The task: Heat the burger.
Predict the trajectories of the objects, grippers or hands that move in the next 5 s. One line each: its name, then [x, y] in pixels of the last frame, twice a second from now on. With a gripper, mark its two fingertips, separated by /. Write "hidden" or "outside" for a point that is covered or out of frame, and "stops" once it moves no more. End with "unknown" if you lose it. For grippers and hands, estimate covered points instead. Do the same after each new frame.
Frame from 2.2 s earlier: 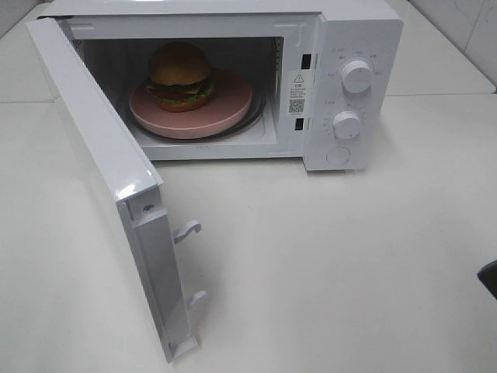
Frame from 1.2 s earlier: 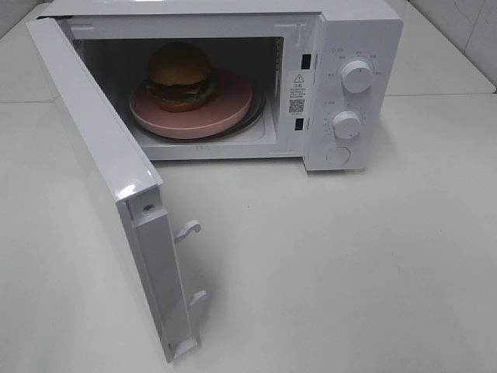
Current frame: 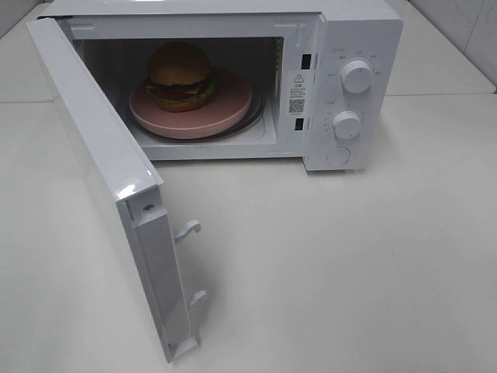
white microwave door: [110, 182] [110, 182] [110, 182] [110, 182] [110, 182] [110, 182] [110, 182] [110, 182] [110, 182] [110, 182] [165, 127]
left gripper: outside outside outside outside outside outside outside outside [5, 124]/[9, 131] [61, 127]/[64, 134] [110, 112]/[112, 118]

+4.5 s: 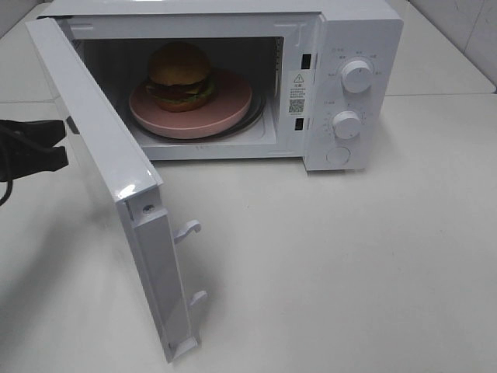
white microwave door: [110, 182] [165, 127] [186, 102] [186, 99] stops
left gripper: [61, 127]/[64, 134] [110, 112]/[112, 118] [156, 101]/[158, 107] [208, 98]/[209, 104] [255, 93]/[257, 99] [293, 78]/[296, 84] [317, 59]/[321, 64] [242, 56]/[246, 62] [95, 48]/[100, 54] outside outside

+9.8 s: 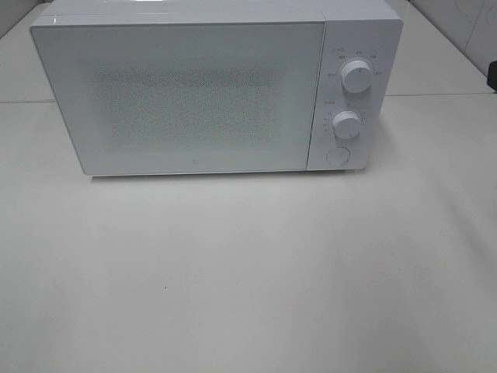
right gripper: [490, 70]/[495, 66] [464, 75]/[495, 67] [464, 90]/[495, 90] [438, 126]/[495, 143] [396, 162]/[462, 175] [353, 156]/[414, 166] [345, 137]/[404, 147] [338, 137]/[393, 144] [334, 136]/[383, 142] [329, 118]/[377, 123] [321, 117]/[372, 119]

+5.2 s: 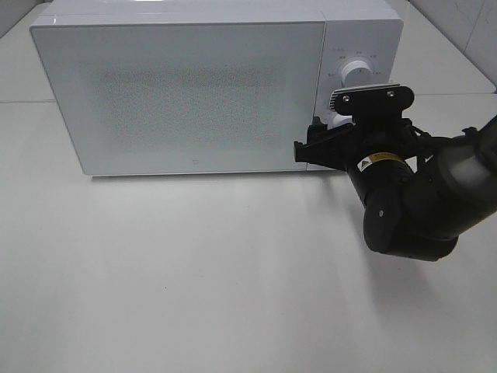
right gripper: [317, 120]/[370, 121] [315, 124]/[370, 123] [331, 126]/[360, 124] [332, 123]/[359, 126] [338, 113]/[354, 136] [343, 111]/[344, 138] [346, 110]/[340, 138] [348, 110]/[341, 141] [359, 114]/[342, 152] [358, 127]/[341, 152] [357, 141]/[340, 152]

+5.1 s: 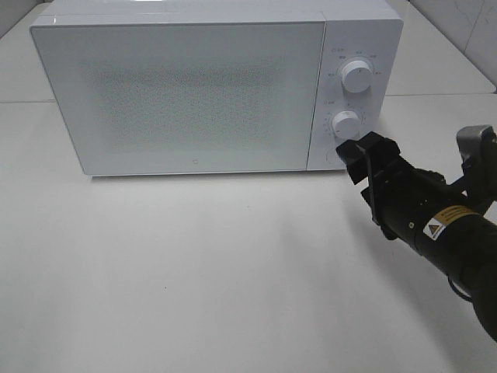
right gripper: [356, 143]/[340, 152] [343, 131]/[333, 142] [329, 172]/[320, 180] [342, 212]/[333, 221] [421, 250]/[412, 259] outside outside outside outside outside outside

